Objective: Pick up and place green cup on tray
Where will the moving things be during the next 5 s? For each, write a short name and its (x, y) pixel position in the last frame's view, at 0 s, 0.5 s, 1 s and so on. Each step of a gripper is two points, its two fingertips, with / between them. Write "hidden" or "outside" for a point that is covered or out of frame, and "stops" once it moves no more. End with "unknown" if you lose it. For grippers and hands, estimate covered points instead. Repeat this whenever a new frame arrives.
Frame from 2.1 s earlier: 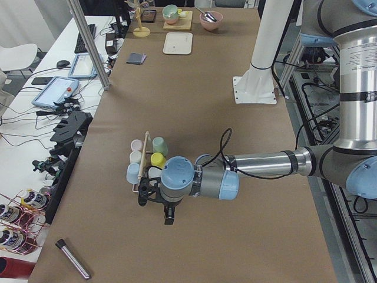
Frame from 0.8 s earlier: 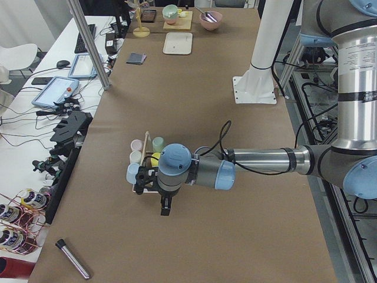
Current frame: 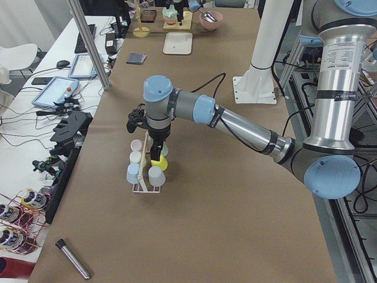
cream tray: (178, 43) (178, 43) (178, 43) (178, 43) (178, 43) (178, 43) (178, 43) (177, 43) (176, 42) (174, 37) (172, 35)
robot's left gripper: (157, 159)/(163, 141) (162, 135)/(173, 122) (163, 123)/(180, 121) (169, 119)/(185, 125) (172, 125)/(185, 136) (174, 130)/(184, 143) (173, 137)/(181, 150) (171, 140)/(178, 153) (170, 141)/(177, 153) (165, 141)/(172, 153) (160, 140)/(167, 152)
robot's right gripper: (182, 28)/(183, 22) (181, 35)/(182, 29) (181, 36)/(182, 31) (181, 36)/(182, 32) (183, 36)/(183, 33) (184, 36)/(184, 33) (183, 36)/(183, 34) (183, 35)/(183, 35) (182, 35)/(182, 34) (179, 29)/(179, 29) (177, 25)/(177, 25)

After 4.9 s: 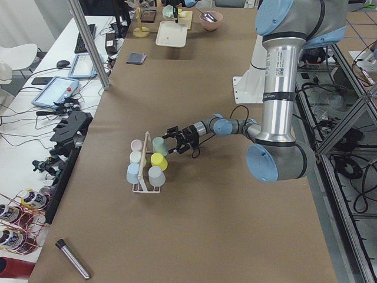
green cup: (160, 146) (160, 146) (160, 146) (159, 146) (158, 144) (157, 143) (155, 139) (156, 126) (157, 114) (160, 103) (166, 96)
cream tray: (172, 34) (176, 46) (179, 59) (182, 71) (183, 82) (184, 92) (185, 98) stops
robot's left gripper: (161, 140)/(168, 152) (158, 142)/(165, 154) (157, 141)/(163, 154) (156, 143)/(163, 155) (156, 144)/(163, 156) (154, 143)/(160, 153) (152, 137)/(157, 146) (151, 124)/(156, 135) (151, 101)/(155, 115) (154, 98)/(160, 109) (160, 93)/(168, 97)
robot's right gripper: (178, 25)/(178, 25) (178, 28)/(178, 28) (180, 42)/(180, 41) (184, 58)/(184, 58) (189, 74)/(189, 73) (190, 79)/(190, 79) (186, 79)/(187, 76) (177, 61)/(176, 57) (185, 42)/(182, 39) (192, 27)/(189, 23) (193, 15)/(191, 10)

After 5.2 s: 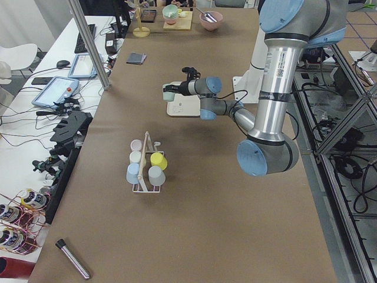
green cup: (168, 93) (173, 91) (178, 89) (182, 88) (183, 88) stops
robot's left gripper: (164, 90)/(172, 92) (172, 91)/(180, 89) (176, 89)/(184, 85) (178, 89)/(186, 84) (179, 89)/(187, 84) (180, 89)/(188, 84) (180, 89)/(188, 83) (180, 88)/(188, 83) (181, 89)/(189, 84) stops

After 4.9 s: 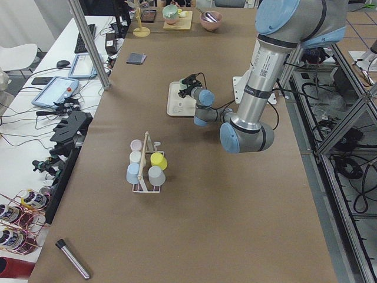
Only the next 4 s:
robot's left gripper: (180, 91)/(191, 84) (180, 87)/(192, 80) (171, 74)/(182, 67) (151, 76)/(162, 69) (124, 106)/(133, 96) (119, 150)/(122, 133) (149, 201)/(150, 180) (166, 215)/(166, 193) (167, 217)/(166, 194)

